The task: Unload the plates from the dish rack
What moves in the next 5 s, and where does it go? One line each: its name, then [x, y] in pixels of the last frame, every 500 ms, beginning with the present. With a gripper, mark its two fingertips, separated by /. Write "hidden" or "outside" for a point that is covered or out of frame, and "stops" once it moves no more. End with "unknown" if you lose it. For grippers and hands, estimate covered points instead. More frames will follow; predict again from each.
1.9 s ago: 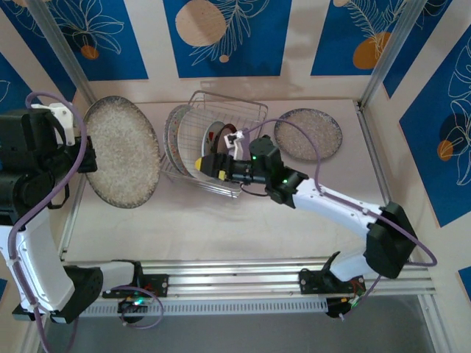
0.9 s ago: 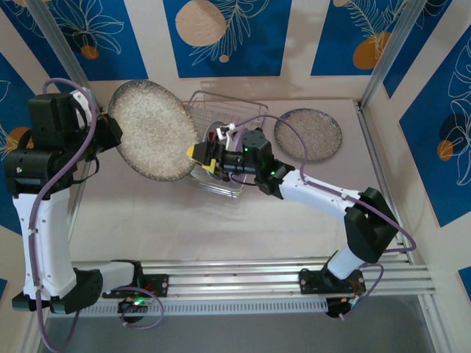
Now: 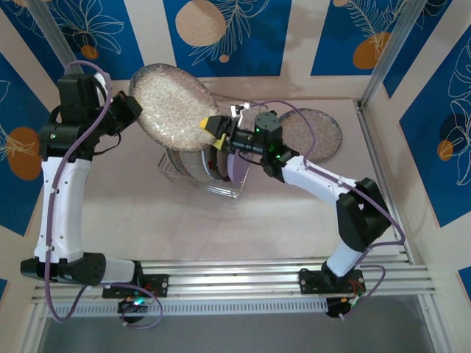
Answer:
beige speckled plate with dark rim: [174, 107] [183, 99] [188, 89] [190, 93] [238, 94] [299, 84] [322, 100] [324, 117] [320, 125] [317, 131] [314, 134]
robot's left gripper: [138, 106]/[139, 105] [147, 102]/[147, 101] [150, 97]/[150, 96] [146, 101]/[155, 86] [148, 70]/[160, 54] [184, 72]/[200, 62] [201, 75]/[221, 69] [211, 86]/[231, 83] [219, 101]/[240, 100] [222, 107]/[243, 108] [220, 110]/[242, 112]
robot's right gripper: [201, 124]/[207, 135] [208, 113]/[210, 120] [212, 108]/[212, 109] [215, 108]/[215, 110] [254, 107]/[255, 109] [311, 97]/[312, 100] [333, 116]/[333, 119] [331, 136]/[330, 139] [327, 138]/[327, 140] [324, 145]/[324, 147] [321, 150]/[321, 152]

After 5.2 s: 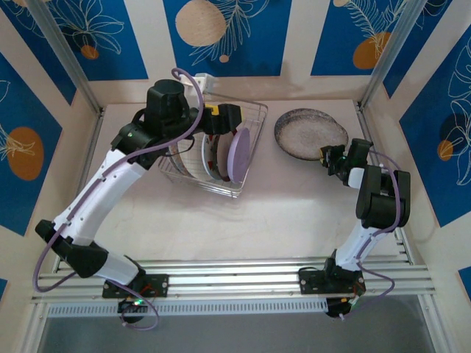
robot's left gripper: [220, 110]/[242, 112] [207, 108]/[231, 111] [200, 105]/[225, 109] [199, 104]/[225, 108] [199, 104]/[225, 108] [199, 104]/[225, 108] [199, 104]/[225, 108] [199, 104]/[225, 108] [199, 104]/[225, 108] [198, 107]/[224, 111] [170, 101]/[196, 100]
robot's right gripper: [321, 149]/[321, 151] [321, 146]/[321, 149] [322, 136]/[322, 142] [320, 143]/[321, 151] [320, 145]/[321, 153] [321, 148]/[323, 157] [321, 151]/[323, 159] [321, 151]/[324, 160] [321, 150]/[323, 160] [320, 147]/[324, 162] [335, 135]/[340, 156]

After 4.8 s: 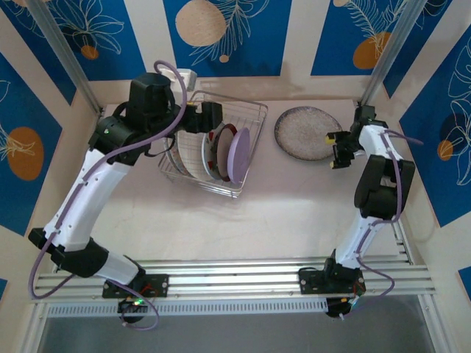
robot's left gripper: [192, 106]/[219, 109] [147, 103]/[170, 97] [149, 111]/[166, 106] [157, 114]/[169, 111] [159, 117]/[170, 114] [161, 118]/[171, 115] [161, 120]/[171, 119] [162, 121]/[172, 120] [164, 121]/[171, 121] [164, 125]/[170, 125] [166, 127]/[172, 126]
robot's right gripper: [328, 145]/[332, 163] [307, 108]/[318, 126] [271, 125]/[284, 122] [271, 128]/[285, 124] [271, 128]/[285, 124] [271, 127]/[285, 125] [271, 128]/[284, 126] [270, 128]/[283, 127] stops

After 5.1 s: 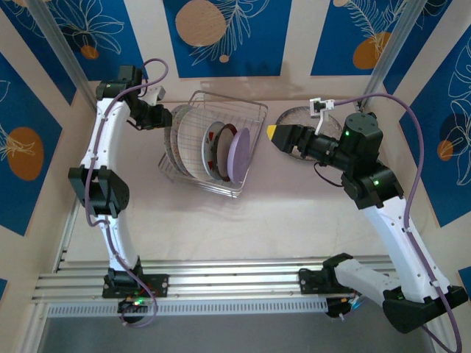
white terrazzo plate: [182, 140] [181, 140] [181, 140] [181, 140] [181, 137] [177, 131] [169, 125] [162, 118] [149, 107] [141, 87] [144, 65]
robot's left gripper: [167, 127]/[172, 126] [169, 127]/[172, 127] [168, 127]/[169, 127] [168, 127]/[168, 127] [167, 123]/[167, 123] [161, 118]/[161, 118] [151, 114]/[151, 114] [142, 109]/[142, 109] [127, 99]/[127, 99] [118, 84]/[118, 84] [119, 70]/[119, 70]
robot's right gripper: [268, 129]/[281, 129] [268, 128]/[280, 129] [267, 128]/[280, 129] [267, 128]/[280, 129] [267, 128]/[280, 129] [268, 128]/[280, 129] [268, 127]/[280, 129] [268, 127]/[279, 130] [266, 123]/[278, 127] [261, 112]/[274, 120] [249, 102]/[261, 115]

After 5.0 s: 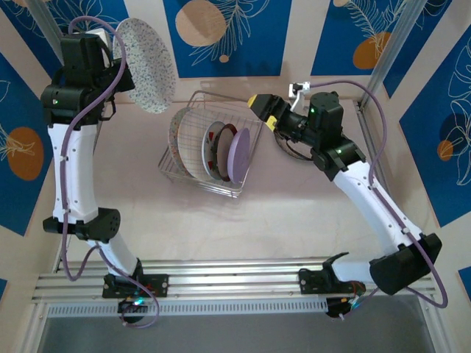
white terrazzo plate: [144, 65] [157, 64] [169, 64] [183, 67] [193, 69] [198, 71] [218, 77] [265, 77] [313, 100] [319, 121] [316, 131]
robot's left gripper: [119, 70]/[119, 70] [130, 68]/[130, 68] [140, 70]/[140, 70] [155, 73]/[155, 73] [164, 79]/[164, 79] [163, 83]/[165, 79] [159, 80]/[169, 66] [182, 82]/[196, 74] [213, 88]/[229, 88] [212, 88]/[229, 90] [207, 86]/[224, 88]
robot's right gripper: [250, 102]/[262, 115] [228, 92]/[238, 107] [209, 85]/[214, 101] [207, 81]/[209, 95] [208, 81]/[209, 86] [212, 80]/[212, 81] [227, 88]/[228, 89] [279, 85]/[279, 86] [325, 109]/[324, 111] [328, 131]/[328, 133] [325, 138]/[325, 140]

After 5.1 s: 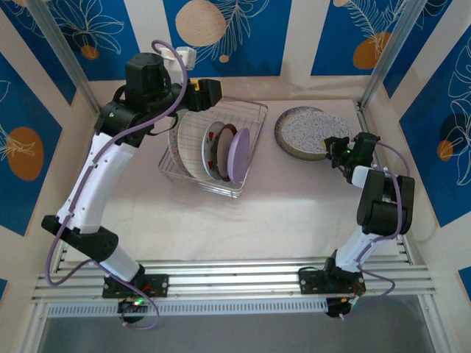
robot's left gripper: [204, 85]/[222, 87] [202, 89]/[220, 90] [201, 90]/[219, 90] [201, 90]/[219, 90] [201, 90]/[219, 90] [201, 90]/[219, 90] [201, 90]/[219, 90] [201, 90]/[219, 90] [198, 92]/[217, 92] [148, 103]/[166, 98] [151, 119]/[166, 115]
robot's right gripper: [324, 140]/[324, 142] [321, 140]/[321, 141] [320, 137]/[320, 140] [318, 136]/[319, 145] [319, 133]/[319, 148] [319, 134]/[321, 151] [318, 138]/[320, 155] [319, 140]/[321, 157] [324, 135]/[327, 153] [308, 80]/[318, 96] [278, 111]/[289, 116]

